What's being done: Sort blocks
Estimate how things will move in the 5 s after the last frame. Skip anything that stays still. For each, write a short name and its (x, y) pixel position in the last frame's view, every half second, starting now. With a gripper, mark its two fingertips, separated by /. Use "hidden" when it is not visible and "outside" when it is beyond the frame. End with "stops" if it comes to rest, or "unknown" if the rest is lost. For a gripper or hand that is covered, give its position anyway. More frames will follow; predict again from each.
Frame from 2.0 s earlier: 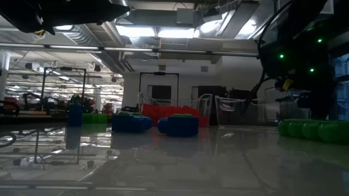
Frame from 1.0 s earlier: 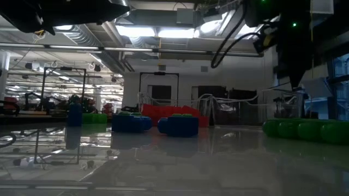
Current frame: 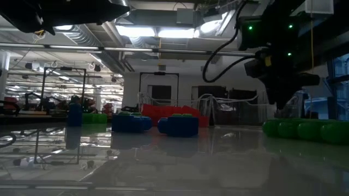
clear plastic bin: (257, 109) (252, 109) (247, 108) (243, 108) (240, 108) (237, 108) stops
clear bin of red blocks: (175, 111) (174, 111) (172, 111) (170, 111) (166, 111) (163, 111) stops
robot's right gripper: (279, 104)/(271, 100) (256, 104)/(255, 103) (245, 102)/(245, 102) (230, 97)/(230, 97) (223, 102)/(223, 102) (236, 95)/(232, 95) (290, 74)/(286, 72) (328, 111)/(326, 104) (331, 117)/(330, 108) (333, 123)/(332, 116) (332, 119)/(332, 118)

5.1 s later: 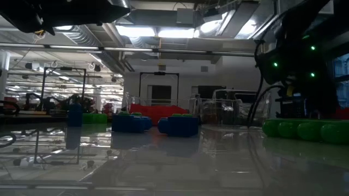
red block: (339, 115) (289, 85) (242, 62) (211, 73) (181, 84) (179, 96) (185, 107) stops
robot's right gripper: (330, 114)/(330, 113) (306, 77)/(306, 77) (224, 50)/(224, 50) (175, 59)/(176, 59) (173, 77)/(174, 76) (177, 71)/(181, 67) (190, 61)/(192, 56) (267, 44)/(264, 44) outside outside outside

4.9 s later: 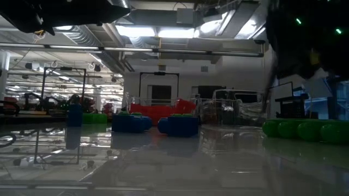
red block: hidden hidden hidden hidden hidden hidden hidden hidden (254, 59) (204, 53) (180, 77)
robot's right gripper: outside outside outside (332, 124)/(328, 123) (317, 106)/(312, 104) (318, 122)/(306, 120) (321, 133)/(309, 130) (314, 120)/(305, 119) (271, 70)/(266, 73) (196, 49)/(198, 48) (172, 69)/(177, 66)

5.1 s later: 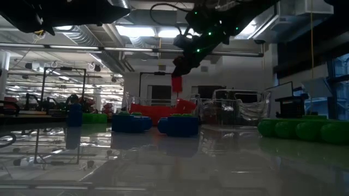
small green block: (315, 123) (315, 123) (315, 123) (315, 123) (315, 123) (315, 123) (315, 123) (315, 123) (315, 121) (281, 78) (245, 72)
robot's right gripper: (172, 72)/(178, 68) (173, 57)/(179, 53) (223, 24)/(219, 31) (305, 51)/(284, 57) (320, 77)/(298, 76) (330, 106)/(317, 102) (315, 107)/(307, 105) (320, 127)/(312, 124) (317, 123)/(315, 123) (287, 77)/(286, 77) (241, 66)/(240, 66)

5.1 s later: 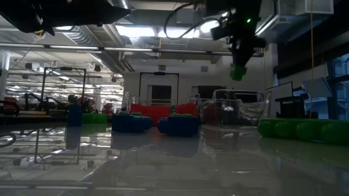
long green block: (308, 131) (308, 131) (308, 131) (308, 131) (308, 131) (308, 131) (308, 130) (307, 127) (304, 123) (301, 120) (290, 110)
small green block: (238, 72) (235, 99) (232, 120) stops
robot's right gripper: (236, 70)/(236, 69) (226, 78)/(226, 77) (229, 74)/(226, 74) (257, 63)/(252, 69) (295, 90)/(296, 93) (288, 113)/(292, 112) (291, 129)/(295, 126) (287, 128)/(288, 124) (288, 127)/(288, 125) (289, 126)/(289, 126) (274, 107)/(274, 107)

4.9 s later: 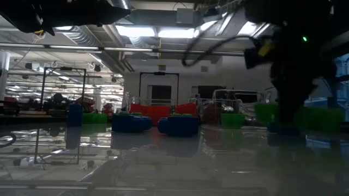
long green block: (298, 117) (257, 80) (236, 76) (231, 82) (234, 113) (233, 121) (230, 121) stops
small green block: (182, 120) (182, 120) (182, 120) (182, 120) (182, 120) (182, 120) (182, 120) (182, 120) (182, 120) (182, 120) (178, 101)
robot's right gripper: (280, 116)/(280, 116) (243, 74)/(243, 73) (225, 75)/(225, 75) (221, 79)/(222, 79) (219, 81)/(221, 80) (188, 69)/(190, 69) (175, 100)/(178, 99) (175, 113)/(181, 110) (177, 124)/(181, 121) (178, 123)/(180, 121) (181, 82)/(182, 81)

